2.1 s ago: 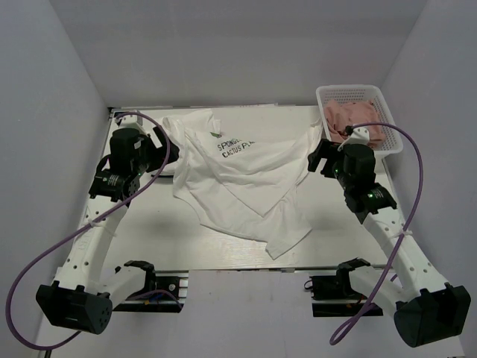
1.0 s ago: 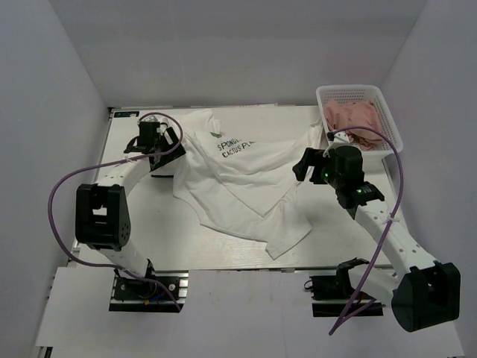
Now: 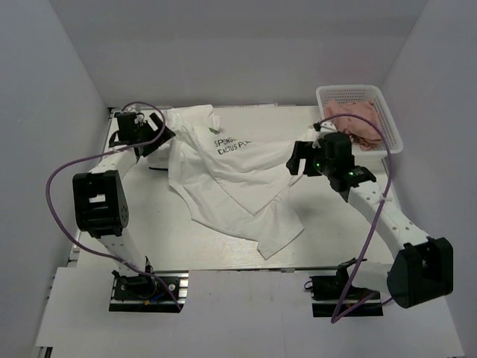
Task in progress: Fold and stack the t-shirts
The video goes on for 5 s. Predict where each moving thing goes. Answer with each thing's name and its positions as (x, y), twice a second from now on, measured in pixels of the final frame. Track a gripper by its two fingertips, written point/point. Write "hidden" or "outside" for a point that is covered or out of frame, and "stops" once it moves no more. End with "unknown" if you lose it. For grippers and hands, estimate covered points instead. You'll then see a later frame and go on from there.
white SpongeBob print t-shirt: (236, 181) (236, 181) (236, 181) (247, 188) (276, 213) stops
stack of folded white and blue t-shirts: (183, 138) (183, 138) (183, 138) (183, 138) (183, 138) (183, 138) (180, 137) (156, 137) (134, 131) stops
robot's left gripper: (158, 146)/(174, 134) (135, 139)/(156, 127) (135, 150)/(156, 137) (135, 151)/(156, 138) (141, 153)/(161, 140) (160, 135)/(178, 123) (176, 140)/(195, 132) (150, 138)/(171, 134) (127, 128)/(149, 128) (129, 123)/(150, 123) (168, 113)/(188, 110)
robot's right gripper: (287, 164)/(308, 163) (237, 173)/(253, 160) (223, 179)/(237, 165) (246, 189)/(248, 187) (281, 216)/(292, 213) (263, 180)/(286, 172) (267, 182)/(290, 175) (271, 180)/(294, 174) (269, 174)/(292, 169) (265, 170)/(288, 165) (278, 178)/(302, 177)

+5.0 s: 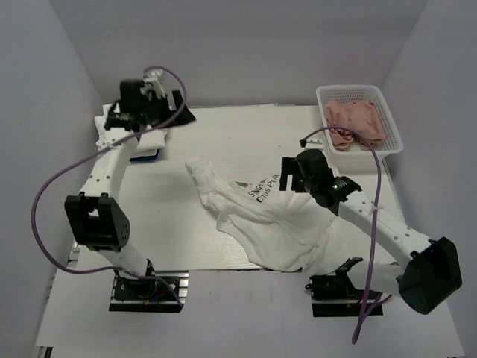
white SpongeBob print t-shirt: (277, 213) (277, 213) (270, 205) (261, 196) (258, 192) (258, 192) (244, 186) (228, 179) (224, 177) stops
robot's left gripper: (174, 121)/(194, 118) (201, 198)/(221, 193) (225, 182)/(225, 182) (201, 143)/(207, 141) (187, 164)/(208, 158) (219, 197)/(239, 193) (208, 184)/(228, 178) (186, 156)/(204, 149) (170, 188)/(191, 178) (150, 206)/(171, 190) (143, 208)/(165, 192)
robot's right gripper: (281, 180)/(305, 180) (302, 208)/(326, 214) (281, 222)/(302, 220) (235, 200)/(250, 193) (267, 177)/(289, 175) (284, 175)/(305, 175) (270, 194)/(290, 192) (252, 204)/(269, 198) (241, 184)/(257, 170) (187, 197)/(198, 180) (194, 195)/(200, 188)

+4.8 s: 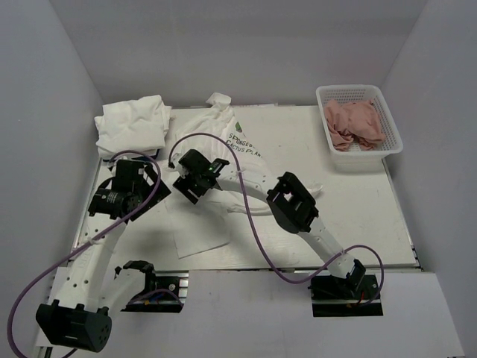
white SpongeBob print t-shirt: (224, 177) (224, 177) (224, 177) (224, 177) (224, 177) (224, 176) (230, 174) (245, 168) stops
robot's left gripper: (145, 209)/(167, 193) (148, 204)/(170, 188) (151, 201)/(172, 186) (151, 202)/(173, 187) (151, 202)/(173, 187) (157, 193)/(178, 179) (172, 171)/(192, 160) (186, 170)/(205, 161) (185, 166)/(204, 157) (172, 204)/(192, 193) (169, 244)/(190, 229)
robot's right gripper: (190, 199)/(201, 186) (193, 192)/(200, 185) (193, 187)/(198, 181) (189, 196)/(197, 187) (198, 190)/(198, 190) (204, 173)/(204, 173) (270, 124)/(270, 124) (319, 98)/(320, 98) (299, 96)/(320, 89) (294, 154)/(317, 155) (306, 190)/(328, 197)

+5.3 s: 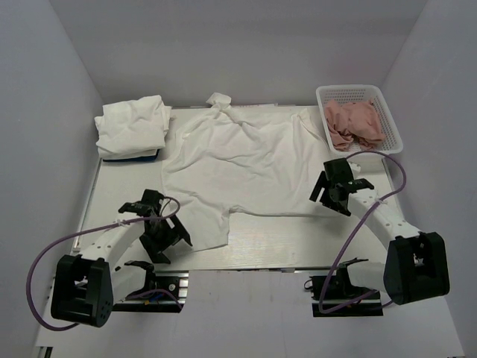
white SpongeBob print t-shirt: (246, 168) (247, 167) (248, 166) (249, 150) (244, 129) (236, 142) (228, 162) (238, 181) (249, 179) (247, 171) (247, 169)
robot's left gripper: (171, 261)/(191, 245) (182, 255)/(189, 250) (187, 236)/(187, 236) (178, 150)/(178, 150) (134, 66)/(134, 66) (69, 27)/(69, 27) (2, 20)/(2, 20) (156, 48)/(156, 48) (187, 82)/(187, 82) (191, 72)/(191, 72) (180, 83)/(198, 76)
robot's right gripper: (317, 200)/(339, 210) (328, 209)/(349, 222) (336, 208)/(336, 208) (348, 167)/(348, 167) (385, 93)/(385, 93) (421, 62)/(421, 62) (437, 81)/(437, 81) (356, 111)/(356, 111) (327, 125)/(327, 125) (322, 98)/(322, 98) (311, 94)/(333, 94)

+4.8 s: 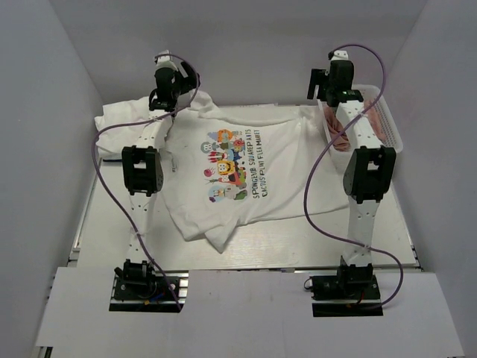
robot's left gripper: (180, 81)/(198, 74) (184, 89)/(203, 83) (190, 182)/(207, 173) (173, 208)/(194, 197) (154, 198)/(175, 183) (149, 195)/(170, 179) (147, 196)/(168, 181) (155, 196)/(176, 183) (186, 206)/(204, 196) (196, 204)/(212, 195) (198, 196)/(204, 193)
robot's right gripper: (312, 92)/(334, 93) (297, 120)/(320, 120) (297, 183)/(318, 185) (245, 220)/(258, 204) (221, 253)/(222, 236) (219, 241)/(219, 241) (215, 199)/(215, 199) (224, 183)/(234, 177) (221, 175)/(235, 169) (214, 174)/(226, 169) (214, 176)/(225, 172)

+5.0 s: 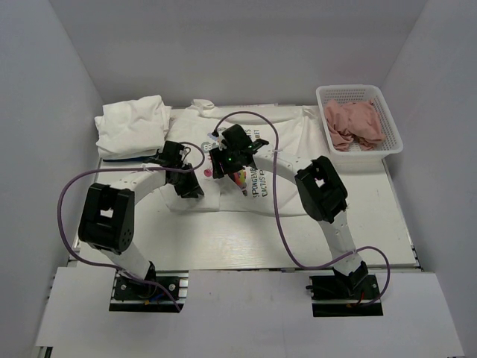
white SpongeBob print t-shirt: (250, 161) (250, 161) (249, 164) (247, 171) (247, 172) (247, 173) (249, 194) stops
robot's left gripper: (198, 196)/(203, 193) (200, 192)/(200, 192) (193, 184)/(193, 184) (181, 200)/(196, 195) (185, 190)/(206, 182) (186, 201)/(207, 194) (178, 235)/(200, 225) (192, 138)/(213, 130) (189, 136)/(208, 131) (200, 130)/(207, 128) (212, 119)/(212, 119)
robot's right gripper: (214, 176)/(225, 172) (217, 177)/(217, 177) (238, 207)/(238, 207) (255, 234)/(274, 229) (271, 190)/(293, 191) (285, 200)/(307, 203) (288, 231)/(310, 236) (277, 167)/(299, 169) (281, 171)/(303, 172) (283, 174)/(305, 174) (283, 174)/(305, 175)

